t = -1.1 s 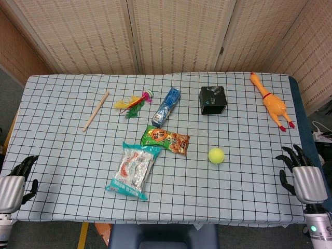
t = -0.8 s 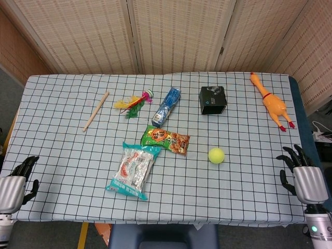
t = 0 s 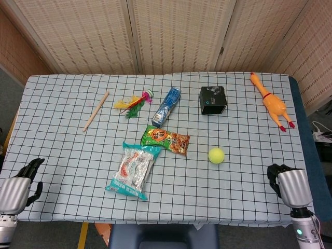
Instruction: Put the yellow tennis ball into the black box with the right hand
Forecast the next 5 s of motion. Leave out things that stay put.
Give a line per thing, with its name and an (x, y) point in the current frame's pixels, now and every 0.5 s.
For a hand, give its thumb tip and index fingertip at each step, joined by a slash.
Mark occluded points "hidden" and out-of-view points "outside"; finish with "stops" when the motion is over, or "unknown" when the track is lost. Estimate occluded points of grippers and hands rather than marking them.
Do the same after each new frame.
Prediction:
yellow tennis ball: (216, 156) (216, 156) (216, 156) (216, 156) (215, 149) (215, 140) (214, 131) (214, 125) (213, 120) (212, 116) (208, 107)
left robot hand: (40, 183)/(44, 159) (42, 183)/(46, 160) (43, 184)/(47, 161) (44, 184)/(48, 161) (46, 185)/(51, 162) stops
right robot hand: (270, 176)/(269, 171) (237, 175)/(240, 176) (225, 168)/(229, 172) (216, 163)/(221, 167) (215, 156)/(218, 159) (213, 149)/(216, 152) (209, 138)/(212, 140) (211, 131)/(214, 133) (215, 125)/(217, 126) (215, 126)/(215, 123) (212, 135)/(210, 112)

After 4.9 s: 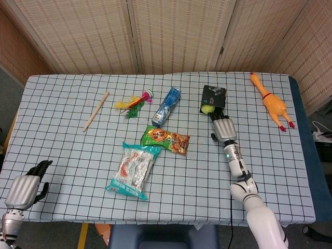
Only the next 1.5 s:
right robot hand: (212, 134)/(210, 113) (211, 136)/(210, 110) (216, 133)/(213, 117) (249, 154)/(248, 137)

